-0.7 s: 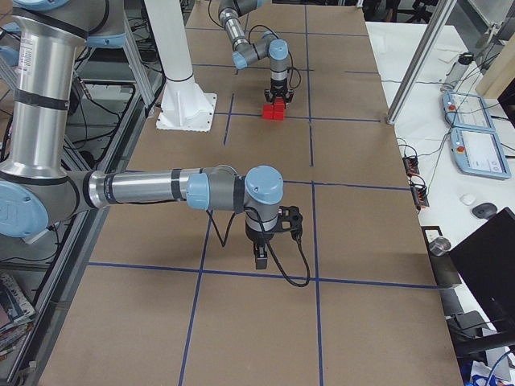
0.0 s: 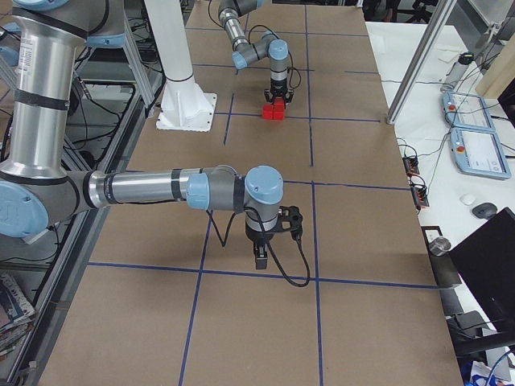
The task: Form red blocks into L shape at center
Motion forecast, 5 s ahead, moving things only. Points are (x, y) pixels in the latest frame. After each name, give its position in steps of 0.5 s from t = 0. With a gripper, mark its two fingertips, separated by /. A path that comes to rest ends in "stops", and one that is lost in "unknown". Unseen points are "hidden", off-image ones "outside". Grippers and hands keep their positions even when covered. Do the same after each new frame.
robot's left gripper: (273, 110)/(284, 110) (273, 110)/(284, 110) (271, 109)/(286, 110) (268, 106)/(285, 107) (264, 84)/(281, 89) (267, 58)/(278, 65) (276, 33)/(277, 42) (280, 3)/(276, 11) outside stops

